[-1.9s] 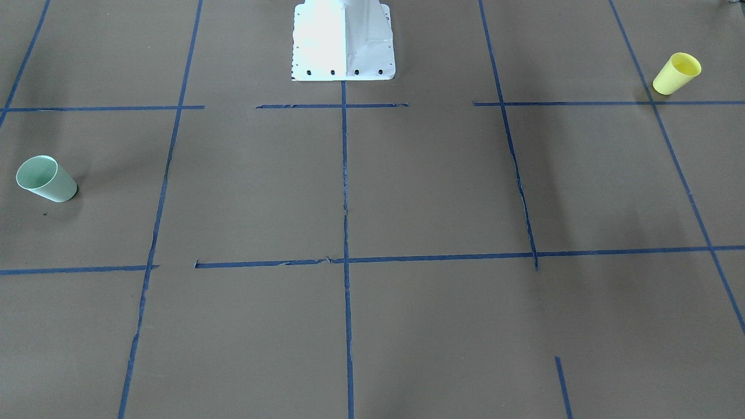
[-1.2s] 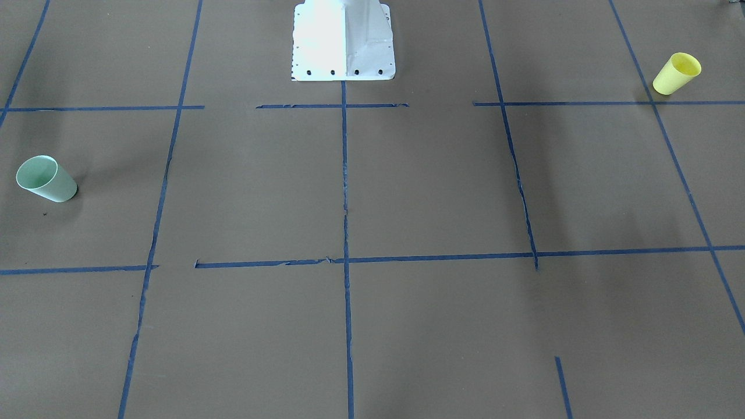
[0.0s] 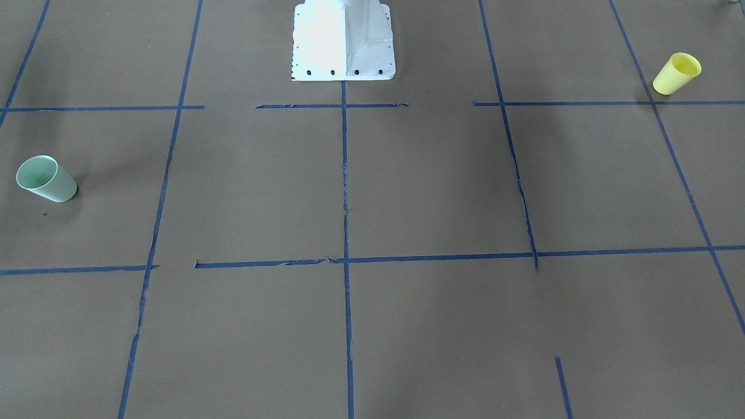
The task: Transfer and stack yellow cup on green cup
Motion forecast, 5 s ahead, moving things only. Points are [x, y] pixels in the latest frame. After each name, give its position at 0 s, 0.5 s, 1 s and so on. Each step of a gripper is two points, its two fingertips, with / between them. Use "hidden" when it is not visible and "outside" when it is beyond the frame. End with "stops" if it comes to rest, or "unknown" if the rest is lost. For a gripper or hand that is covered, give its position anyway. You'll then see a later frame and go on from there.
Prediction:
robot's left gripper: outside outside/[703, 135] [711, 113]/[671, 136] [703, 91]/[679, 124] [689, 66]/[680, 103] [659, 54]/[665, 87] [647, 63]/[664, 90] [650, 68]/[668, 94] [654, 72]/[670, 98] [657, 64]/[672, 89] [659, 59]/[674, 85]

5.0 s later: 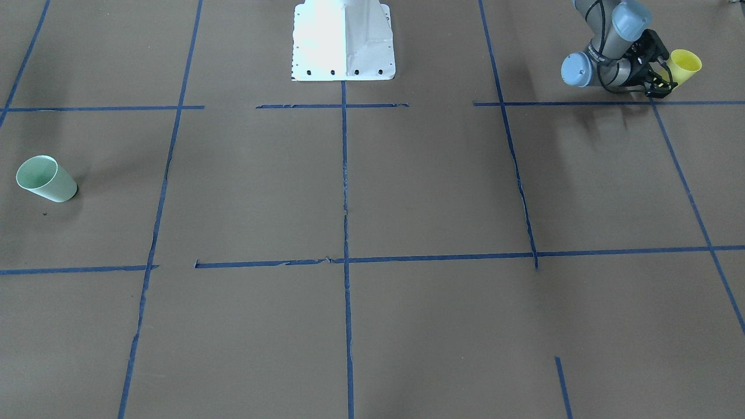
yellow cup: [680, 70] [682, 69] [683, 69] [692, 69] [701, 69] [710, 70] hidden hidden hidden hidden hidden
robot's left gripper: [659, 60]/[674, 85] [664, 57]/[678, 84] [672, 56]/[685, 83] [679, 56]/[692, 83] [682, 57]/[694, 82] [704, 62]/[713, 83] outside outside outside outside outside

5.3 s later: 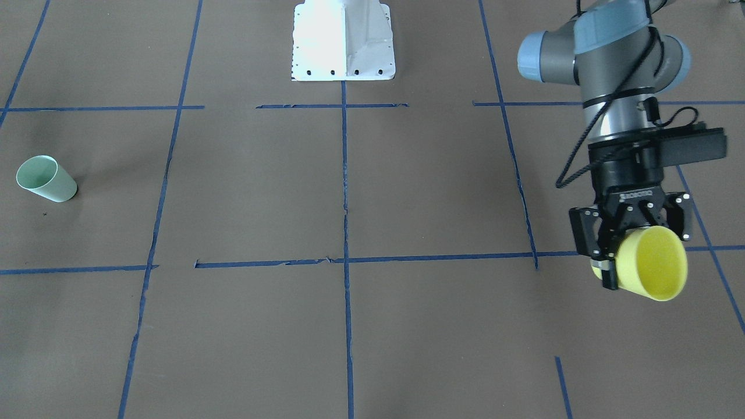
yellow cup: [643, 263] [554, 250] [466, 237] [378, 224] [364, 221] stops
robot's left gripper: [671, 281]/[623, 290] [517, 251]/[471, 252] [435, 244]/[393, 246] [392, 243]/[352, 246] [377, 241]/[338, 244] [376, 240]/[336, 243] [375, 240]/[336, 242] [375, 239]/[335, 242] [375, 239]/[336, 242] [378, 237]/[334, 239] [385, 233]/[332, 236]
robot's right gripper: outside outside [85, 192]/[25, 202] [184, 203]/[122, 207] [299, 238]/[232, 237] [342, 236]/[278, 234] [352, 227]/[292, 229] [352, 222]/[302, 227] [338, 223]/[320, 226] [330, 225]/[328, 225] [335, 226]/[332, 226]

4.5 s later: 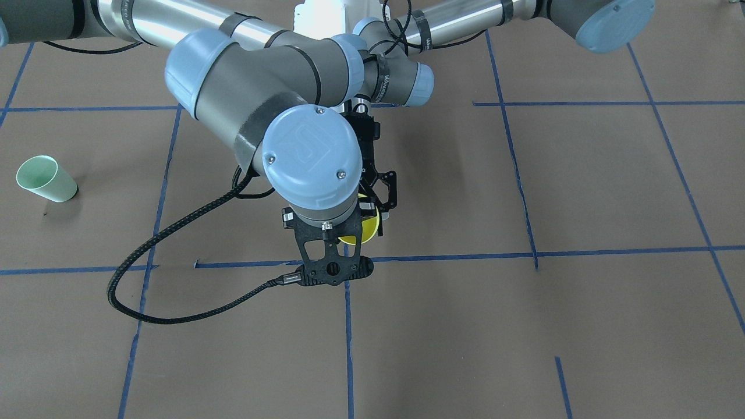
yellow cup: [357, 218] [361, 221] [365, 223] [323, 232] [251, 243] [178, 246] [106, 211] [57, 182] [33, 157] [18, 146] [17, 153]
robot's left gripper: [378, 237]/[335, 240] [384, 233]/[332, 236] [388, 233]/[336, 236] [391, 234]/[339, 237] [429, 254]/[373, 255] [505, 286]/[448, 285] [580, 283]/[520, 282] [606, 248]/[550, 250] [604, 205]/[552, 200] [608, 192]/[559, 188] [609, 190]/[560, 188]
robot's right gripper: [330, 225]/[328, 225] [334, 226]/[332, 226] [340, 230]/[338, 231] [310, 249]/[308, 250] [236, 272]/[233, 272] [140, 258]/[138, 258] [55, 221]/[53, 222] [6, 175]/[4, 176] outside outside outside

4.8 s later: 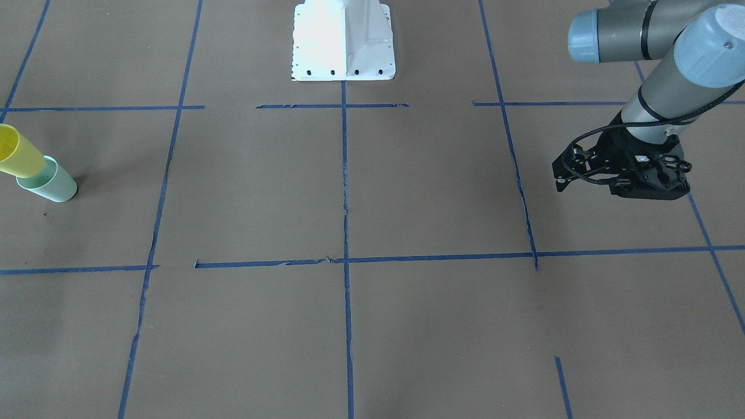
yellow cup: [16, 151] [18, 156] [19, 161] [21, 166] [28, 170] [36, 173] stops
robot's left gripper: [609, 190]/[560, 188] [609, 190]/[560, 187] [609, 190]/[560, 188] [609, 190]/[560, 188] [609, 190]/[560, 187] [611, 191]/[562, 187] [666, 195]/[614, 188] outside/[712, 183] outside outside/[744, 150] outside/[744, 148]

